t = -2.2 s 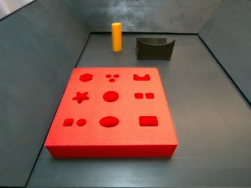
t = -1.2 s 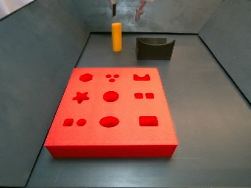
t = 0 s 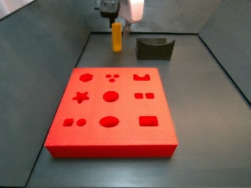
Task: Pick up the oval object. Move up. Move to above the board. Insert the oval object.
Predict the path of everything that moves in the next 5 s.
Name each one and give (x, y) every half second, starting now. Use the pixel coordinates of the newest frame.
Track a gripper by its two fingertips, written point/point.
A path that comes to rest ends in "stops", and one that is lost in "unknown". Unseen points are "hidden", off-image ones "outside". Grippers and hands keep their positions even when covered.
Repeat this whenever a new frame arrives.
yellow oval peg: (116, 37) (116, 37) (116, 37) (116, 35) (117, 28) (114, 16) (107, 3) hidden hidden hidden hidden
gripper: (126, 37)/(114, 28) (121, 35)/(116, 31) (122, 34)/(116, 31) (121, 34)/(116, 30) (122, 25)/(116, 22) (119, 14)/(114, 11) outside outside outside outside outside

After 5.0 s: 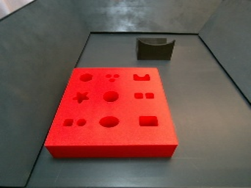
yellow oval peg: hidden (123, 0) (122, 10) (122, 30) (120, 52) (117, 66) (115, 71) (112, 75) (108, 81) (109, 86) (111, 90)
gripper: outside outside outside (137, 24)/(114, 25) (133, 44)/(111, 44) (129, 60)/(109, 60) (128, 65)/(109, 65) (123, 70)/(104, 70) (118, 75)/(100, 75) (112, 84)/(94, 85) (118, 88)/(101, 89)

